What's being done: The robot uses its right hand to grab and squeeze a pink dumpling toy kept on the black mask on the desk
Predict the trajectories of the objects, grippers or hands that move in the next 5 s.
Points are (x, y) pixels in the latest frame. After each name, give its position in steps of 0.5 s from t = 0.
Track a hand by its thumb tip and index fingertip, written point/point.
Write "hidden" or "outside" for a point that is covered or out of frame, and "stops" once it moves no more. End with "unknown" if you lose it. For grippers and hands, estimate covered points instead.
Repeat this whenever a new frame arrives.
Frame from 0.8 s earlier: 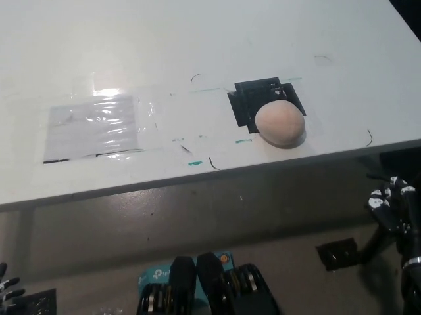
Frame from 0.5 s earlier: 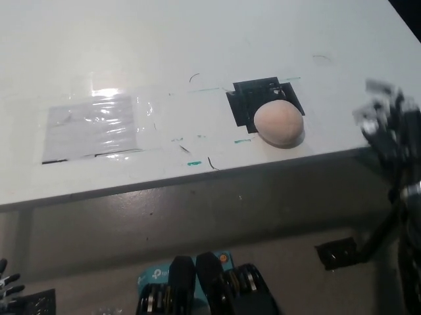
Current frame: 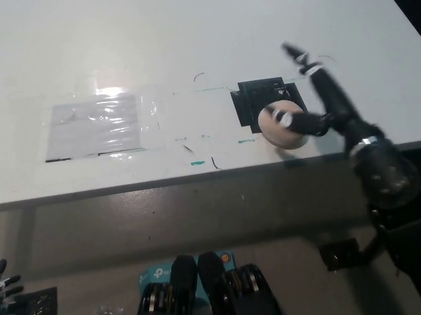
pink dumpling toy: (280, 123) (282, 119) (289, 110) (278, 119) (274, 117) (270, 110) (271, 106) (268, 85) (270, 82) stops
right robot hand: (267, 108)/(284, 45) (258, 144)/(278, 94) (276, 120)/(287, 84) (264, 122)/(272, 96) (262, 117)/(275, 93) (260, 109)/(274, 86) (261, 114)/(276, 75) (257, 125)/(281, 68) (268, 100)/(282, 49) (336, 139)/(338, 91) (368, 190)/(364, 158)

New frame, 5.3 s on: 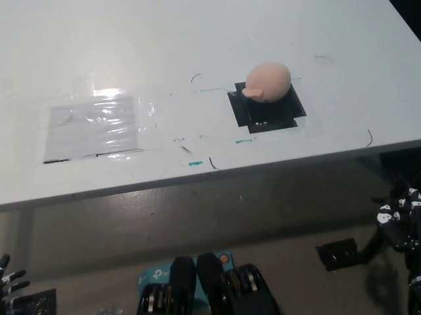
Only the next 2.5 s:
right robot hand: (380, 220)/(372, 199) (376, 216)/(366, 199) (375, 215)/(365, 198) stops

